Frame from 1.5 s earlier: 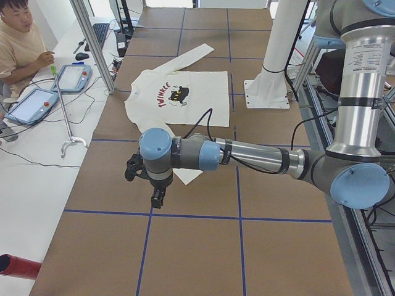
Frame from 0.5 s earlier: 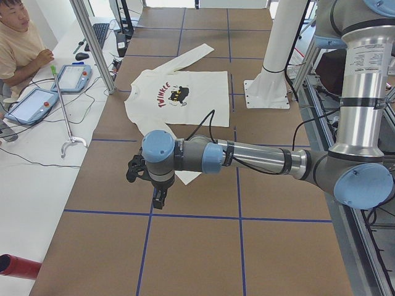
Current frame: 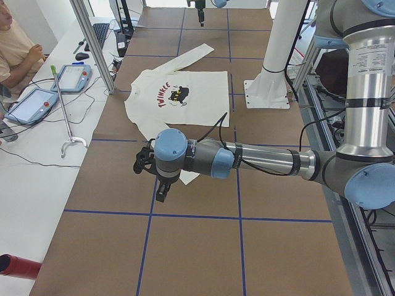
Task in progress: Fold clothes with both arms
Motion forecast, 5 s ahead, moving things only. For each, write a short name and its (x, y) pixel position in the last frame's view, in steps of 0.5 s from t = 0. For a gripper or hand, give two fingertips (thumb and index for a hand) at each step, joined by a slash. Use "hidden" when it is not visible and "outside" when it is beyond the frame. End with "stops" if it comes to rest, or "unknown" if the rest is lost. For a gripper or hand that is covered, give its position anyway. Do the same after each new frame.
human hand: (39, 46)/(42, 48) (27, 51)/(30, 54) (15, 56)/(18, 59) (5, 60)/(8, 64) (3, 61)/(6, 66) (2, 62)/(4, 68) outside outside outside outside outside
robot's left gripper: (164, 196)/(172, 175) (163, 196)/(172, 175) (163, 195)/(172, 174) (163, 194)/(172, 173) (163, 194)/(172, 173) (163, 194)/(172, 173) (163, 194)/(172, 173) (163, 194)/(172, 173) (163, 193)/(172, 172) (163, 191)/(171, 170) (162, 188)/(171, 167)
robot's right gripper: (201, 25)/(200, 21) (207, 41)/(205, 37) (207, 46)/(206, 41) (205, 48)/(205, 44) (205, 46)/(206, 45) (206, 44)/(206, 44) (205, 45)/(205, 43) (203, 46)/(203, 43) (203, 45)/(203, 44) (202, 44)/(202, 44) (184, 48)/(184, 48)

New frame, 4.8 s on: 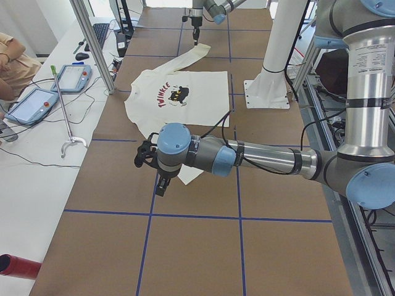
robot's left gripper: (162, 190)/(171, 169) (162, 185)/(171, 164) (161, 181)/(171, 161) (166, 174)/(174, 154) (181, 170)/(183, 153) (180, 188)/(182, 171) (184, 187)/(186, 174) (186, 182)/(186, 180) (186, 166)/(186, 166) (177, 112)/(177, 111) (172, 70)/(172, 70)
robot's right gripper: (194, 46)/(194, 46) (170, 54)/(170, 54) (168, 95)/(168, 95) (170, 107)/(173, 103) (164, 81)/(170, 79) (167, 67)/(173, 65) (169, 66)/(174, 63) (169, 65)/(174, 63) (169, 64)/(174, 62) (169, 50)/(174, 48) (170, 33)/(174, 32)

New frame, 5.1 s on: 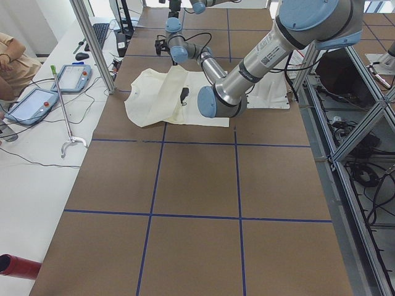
robot's left gripper: (173, 68)/(173, 68) (183, 66)/(183, 66) (182, 69)/(181, 59) (184, 83)/(184, 71) (188, 91)/(188, 79) (188, 92)/(188, 81) (188, 93)/(188, 81) (190, 95)/(188, 83) (209, 116)/(205, 106) (219, 125)/(214, 117) (226, 128)/(221, 122)
robot's right gripper: (170, 32)/(174, 31) (170, 30)/(174, 29) (172, 36)/(176, 35) (191, 54)/(196, 52) (217, 70)/(221, 67) (225, 75)/(228, 71) (226, 74)/(228, 72) (226, 72)/(226, 72) stops

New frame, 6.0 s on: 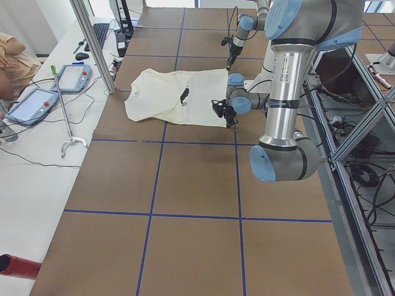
cream long-sleeve shirt: (176, 97) (182, 96) (188, 95) (187, 95) (179, 96) (173, 96) (169, 97) stops
robot's left gripper: (229, 128)/(226, 125) (229, 125)/(229, 125) (239, 113)/(239, 113) (241, 105)/(241, 104) (205, 101)/(204, 100) (170, 111)/(170, 111) (156, 119)/(156, 119) (153, 124)/(153, 124) (153, 123)/(152, 121) (156, 116)/(154, 108) (159, 114)/(156, 107)
robot's right gripper: (227, 71)/(227, 71) (227, 70)/(227, 70) (232, 65)/(232, 65) (230, 57)/(231, 57) (204, 61)/(204, 61) (178, 60)/(178, 60) (162, 65)/(162, 65) (157, 68)/(157, 68) (157, 69)/(157, 69) (162, 67)/(166, 65) (181, 67)/(187, 64)

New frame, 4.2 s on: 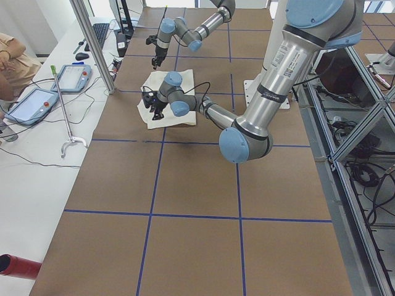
cream long-sleeve shirt: (168, 99) (168, 99) (168, 99) (168, 99) (168, 99) (168, 99) (168, 99) (178, 91) (192, 86) (207, 82) (211, 81)
human hand: (4, 63)/(7, 68) (5, 63)/(8, 68) (5, 63)/(8, 68) (6, 59)/(8, 63) (9, 43)/(7, 45) (9, 35)/(5, 35) (5, 38)/(1, 40) stops
robot's left gripper: (153, 120)/(152, 114) (157, 115)/(155, 107) (159, 114)/(157, 106) (159, 114)/(157, 106) (159, 114)/(157, 106) (159, 113)/(157, 105) (159, 113)/(157, 105) (161, 108)/(159, 100) (176, 97)/(174, 89) (197, 92)/(193, 82) (219, 101)/(213, 90)
robot's right gripper: (155, 69)/(158, 67) (175, 67)/(179, 64) (185, 68)/(191, 66) (189, 71)/(196, 68) (190, 72)/(195, 69) (190, 72)/(195, 70) (192, 72)/(192, 72) (196, 66)/(196, 66) (230, 56)/(230, 56) (254, 60)/(256, 57) (228, 54)/(234, 51)

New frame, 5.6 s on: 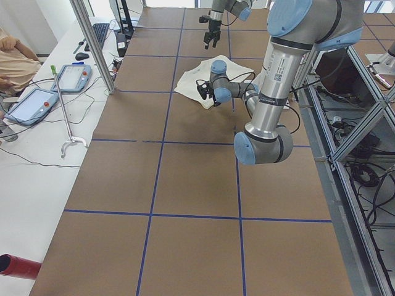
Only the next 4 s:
cream long-sleeve shirt: (211, 81) (211, 81) (210, 81) (201, 85) (190, 90) (180, 94) stops
human hand: (5, 39)/(1, 41) (5, 39)/(1, 41) (5, 39)/(1, 41) (6, 34)/(2, 34) (8, 28)/(3, 25) (10, 22)/(4, 17) stops
robot's left gripper: (215, 105)/(211, 98) (212, 108)/(208, 101) (208, 107)/(207, 105) (196, 107)/(196, 106) (156, 99)/(156, 99) (148, 97)/(146, 90) (160, 97)/(157, 89) stops
robot's right gripper: (207, 50)/(214, 48) (205, 51)/(212, 49) (205, 51)/(212, 50) (205, 52)/(212, 50) (207, 53)/(214, 51) (212, 63)/(218, 61) (215, 80)/(222, 77) (210, 81)/(216, 80) (213, 81)/(214, 81)

